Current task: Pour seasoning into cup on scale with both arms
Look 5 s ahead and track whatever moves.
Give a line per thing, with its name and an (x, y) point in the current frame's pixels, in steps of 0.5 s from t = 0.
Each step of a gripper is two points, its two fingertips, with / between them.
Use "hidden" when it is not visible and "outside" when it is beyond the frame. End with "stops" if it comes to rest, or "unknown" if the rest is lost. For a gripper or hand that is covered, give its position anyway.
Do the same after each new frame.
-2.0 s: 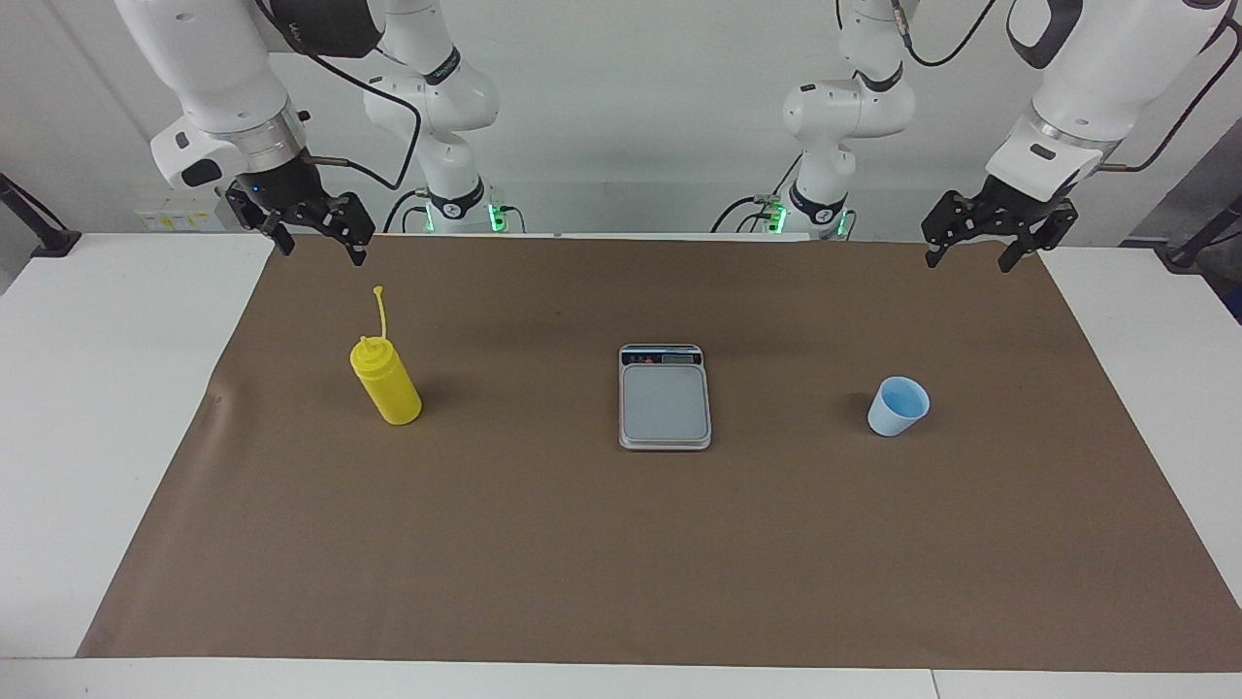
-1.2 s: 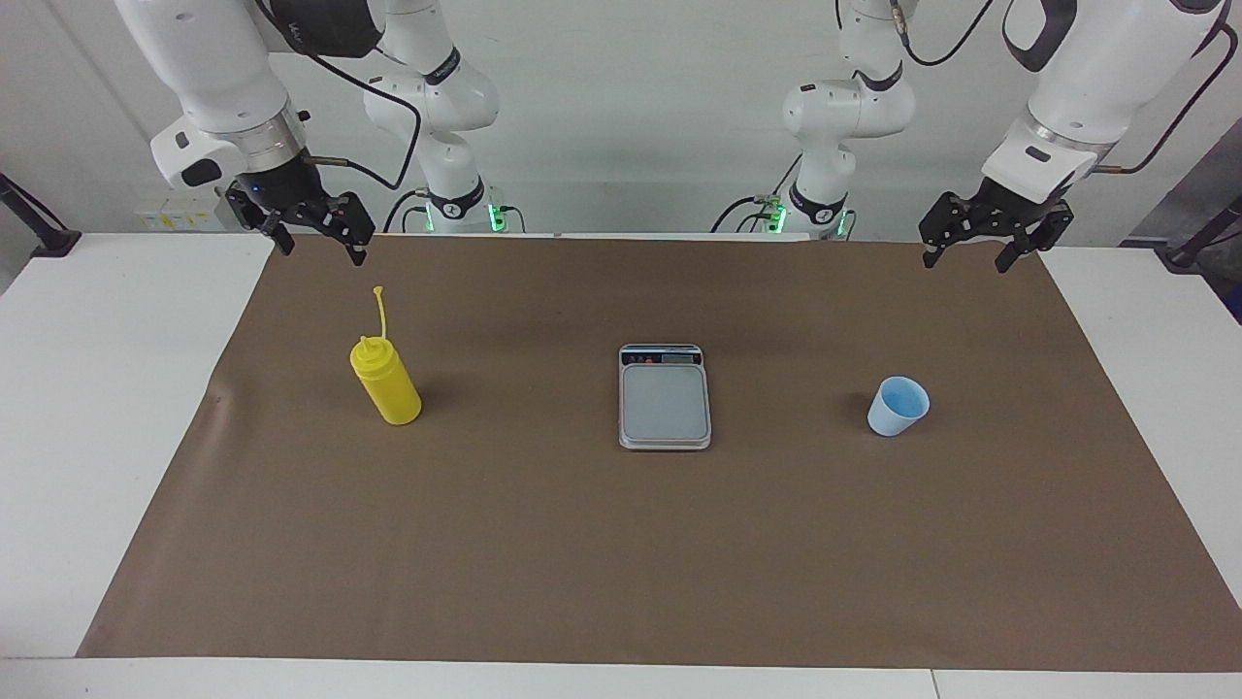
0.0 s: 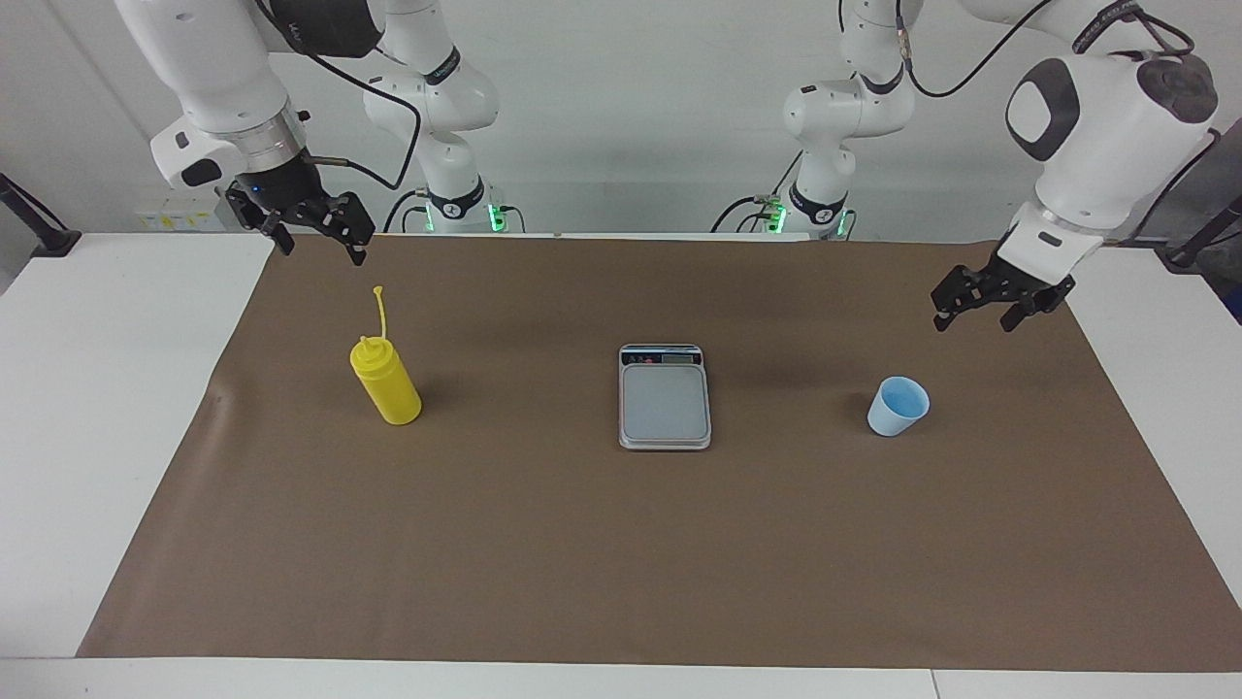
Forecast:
light blue cup: (897, 406) (897, 406) (897, 406) (897, 406) (897, 406) (893, 401) (903, 378) (779, 358) (676, 355) (662, 375) (666, 386)
robot's left gripper: (945, 326)/(1006, 326) (916, 394)/(970, 391) (905, 395)/(957, 392) (900, 398)/(950, 393) (895, 403)/(939, 397) (908, 403)/(912, 403) (929, 380)/(932, 380) (801, 355)/(803, 355) (686, 351)/(688, 351) (679, 375)/(682, 375) (682, 386)/(685, 386)

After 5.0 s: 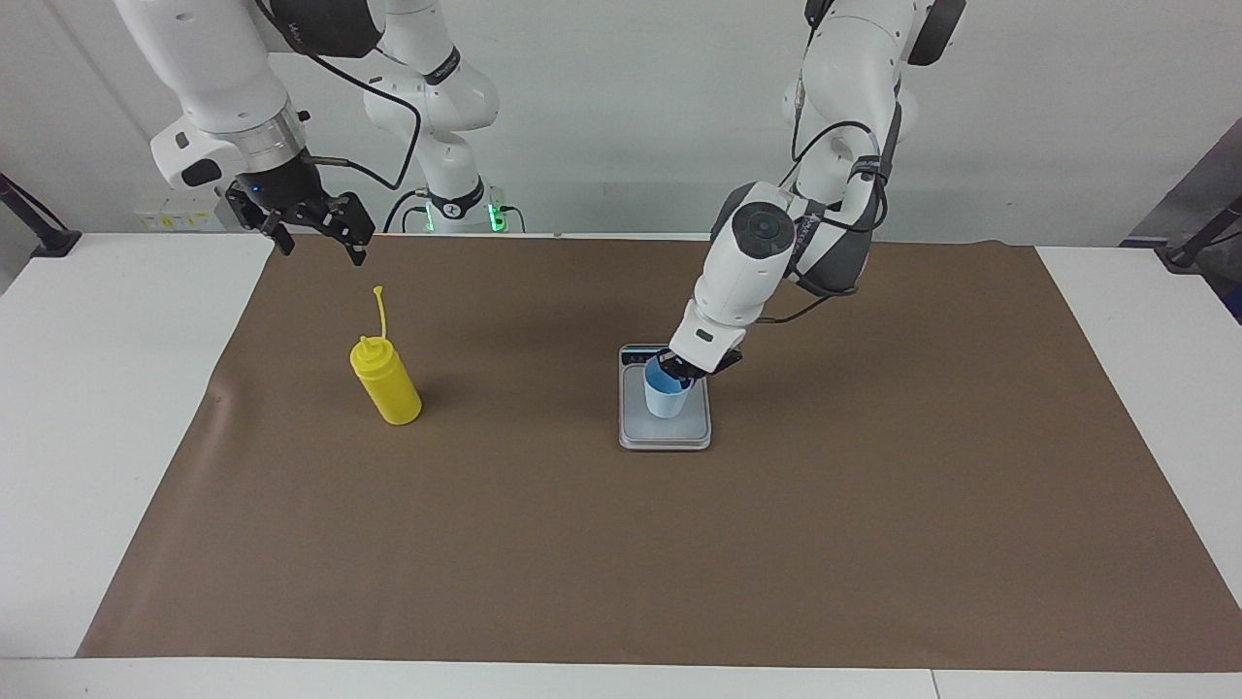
robot's left gripper: (682, 386)/(685, 386) (682, 390)/(684, 389) (674, 393)/(695, 390) (723, 377)/(778, 368) (818, 329)/(878, 325) (892, 305)/(955, 304) (919, 300)/(983, 301) (927, 293)/(991, 293) (943, 277)/(1008, 276) stops
robot's right gripper: (291, 249)/(358, 259) (291, 249)/(358, 259) (291, 249)/(358, 259) (291, 249)/(358, 259) (291, 249)/(358, 259) (291, 249)/(358, 259) (294, 249)/(360, 259) (293, 258)/(360, 266) (257, 293)/(321, 305) (274, 319)/(320, 335) (306, 350)/(322, 380)

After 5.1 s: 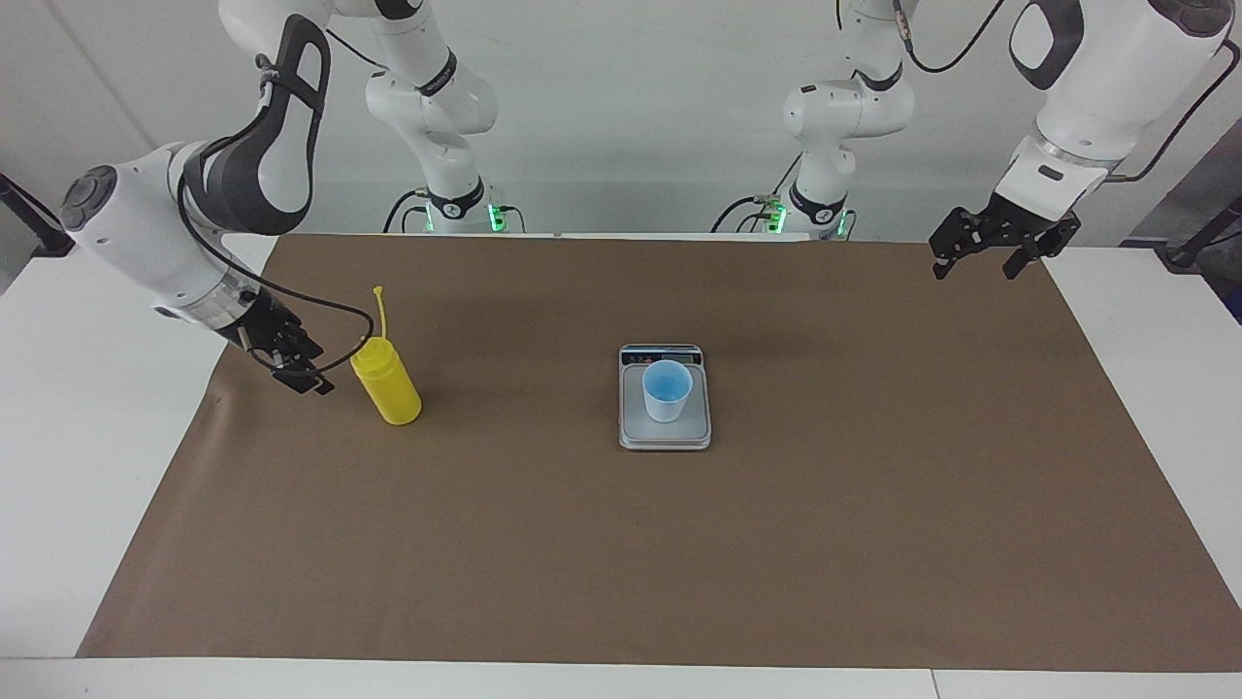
yellow squeeze bottle: (386, 379) (386, 379) (386, 379) (387, 378) (399, 372) (446, 359) (474, 373) (491, 390) (535, 403) (567, 417) (571, 414)
robot's right gripper: (318, 356)/(328, 388) (331, 361)/(331, 404) (359, 365)/(358, 411) (376, 357)/(376, 402) (393, 358)/(395, 388) (445, 345)/(451, 371) (474, 364)/(479, 391) (493, 376)/(495, 404) (539, 391)/(539, 420) (571, 402)/(577, 429) (576, 396)/(589, 421)

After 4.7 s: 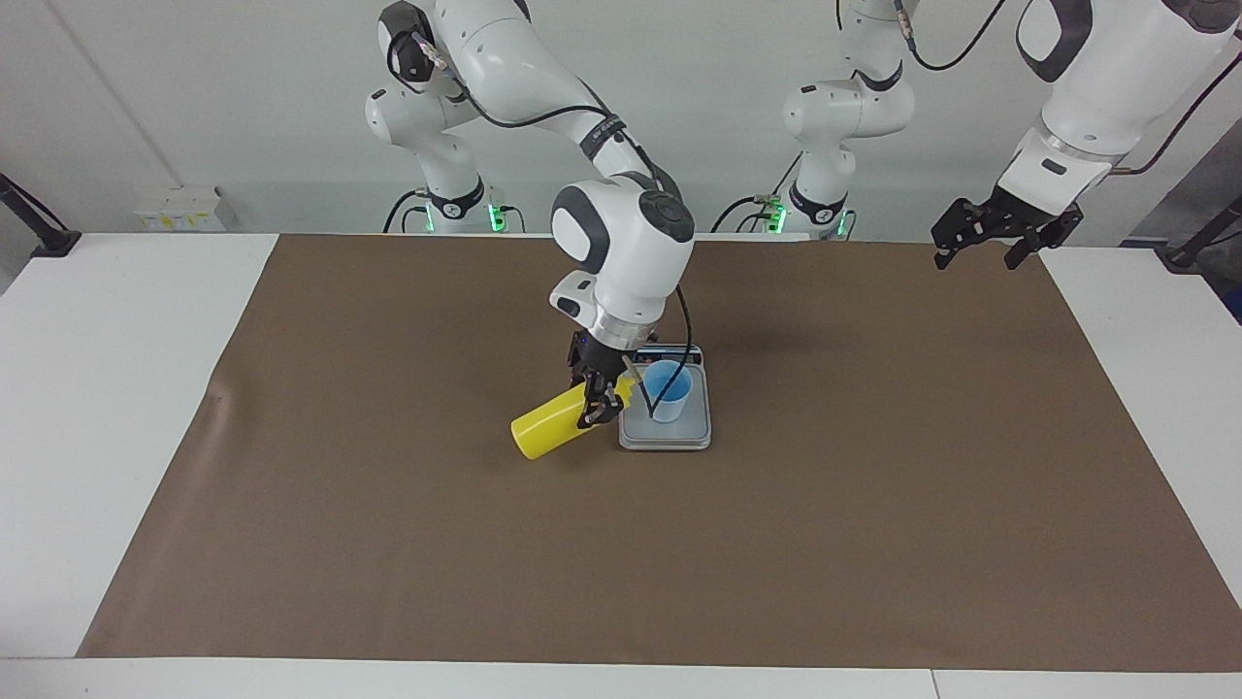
yellow squeeze bottle: (571, 415) (571, 414) (563, 417) (578, 415) (597, 422) (600, 430) (600, 431) (586, 426) (562, 405) (534, 391) (484, 380)
robot's right gripper: (573, 399)/(582, 425) (573, 400)/(587, 424) (566, 403)/(583, 427) (580, 401)/(599, 423) (597, 408)/(618, 428) (599, 418)/(623, 436) (599, 418)/(623, 436) (594, 413)/(617, 432) (576, 391)/(583, 413) (551, 377)/(541, 403) (495, 368)/(472, 396)

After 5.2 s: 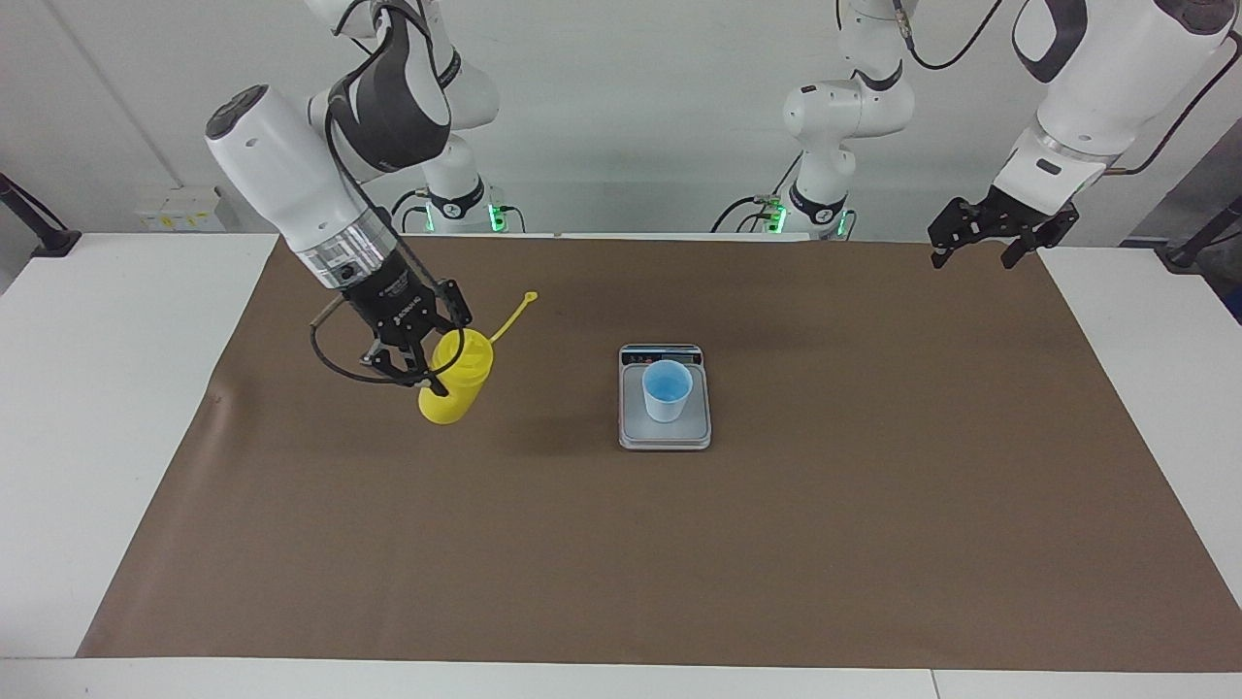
yellow squeeze bottle: (456, 375) (412, 365) (382, 366) (388, 371) (397, 373) stops
robot's right gripper: (470, 364)/(446, 392) (428, 352)/(407, 380) (387, 350)/(368, 377) (400, 362)/(384, 389) (409, 362)/(395, 389) (413, 363)/(399, 390) (411, 351)/(390, 395) (390, 340)/(379, 384) (331, 339)/(342, 377) (334, 342)/(376, 363) (322, 338)/(376, 350)

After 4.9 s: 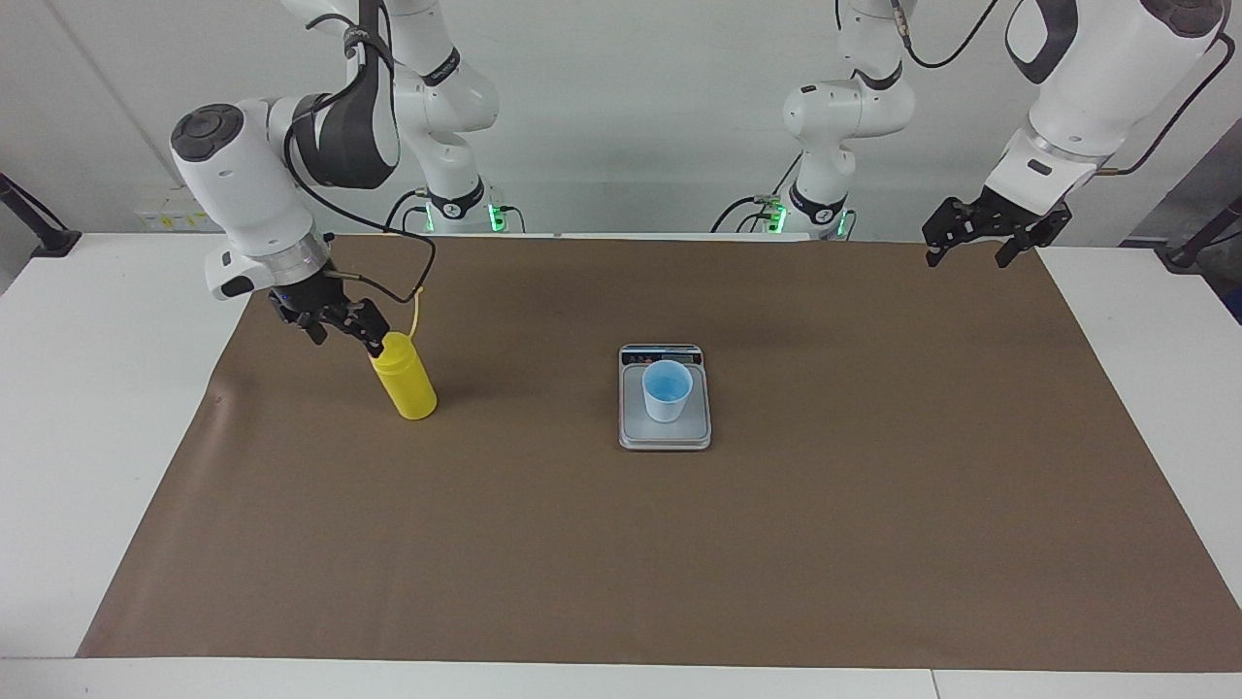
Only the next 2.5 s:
robot's right gripper: (324, 340)/(377, 352) (313, 309)/(377, 318) (297, 264)/(365, 273) (293, 256)/(365, 261) (304, 258)/(376, 264) (313, 255)/(382, 261)

